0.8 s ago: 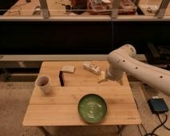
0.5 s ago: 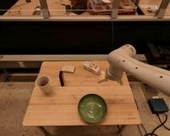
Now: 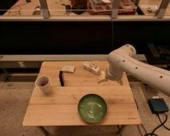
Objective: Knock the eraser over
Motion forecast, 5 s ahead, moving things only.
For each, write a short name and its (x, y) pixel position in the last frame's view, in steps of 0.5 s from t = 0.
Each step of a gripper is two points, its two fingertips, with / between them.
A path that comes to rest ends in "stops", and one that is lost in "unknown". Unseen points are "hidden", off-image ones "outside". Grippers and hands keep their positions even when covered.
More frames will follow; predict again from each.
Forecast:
robot's right gripper: (118, 83)/(99, 82) (118, 83)/(99, 82) (118, 83)/(99, 82) (114, 82)/(99, 81) (93, 76)/(87, 76) (80, 75)/(76, 75) (75, 71)/(71, 72) (68, 70)/(64, 71) (63, 71)/(59, 71) (64, 72)/(60, 72) (65, 72)/(61, 73)

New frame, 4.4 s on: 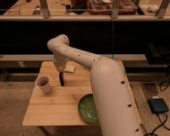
robot's right gripper: (62, 71)/(58, 72) (65, 72)/(61, 73) (65, 70)/(61, 71) (68, 71)/(64, 72) (66, 71)/(62, 72) (65, 74)/(61, 75) (63, 76)/(59, 77) (63, 79)/(59, 81) (65, 82)/(60, 84) (68, 81)/(64, 82) (65, 80)/(61, 81)

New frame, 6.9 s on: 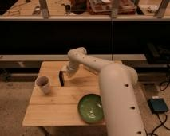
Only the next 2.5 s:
robot's right gripper: (70, 76)/(67, 77) (69, 82)/(66, 84) (69, 82)/(66, 84) (69, 79)/(66, 81) (68, 77)/(65, 79) (66, 76)/(63, 78)

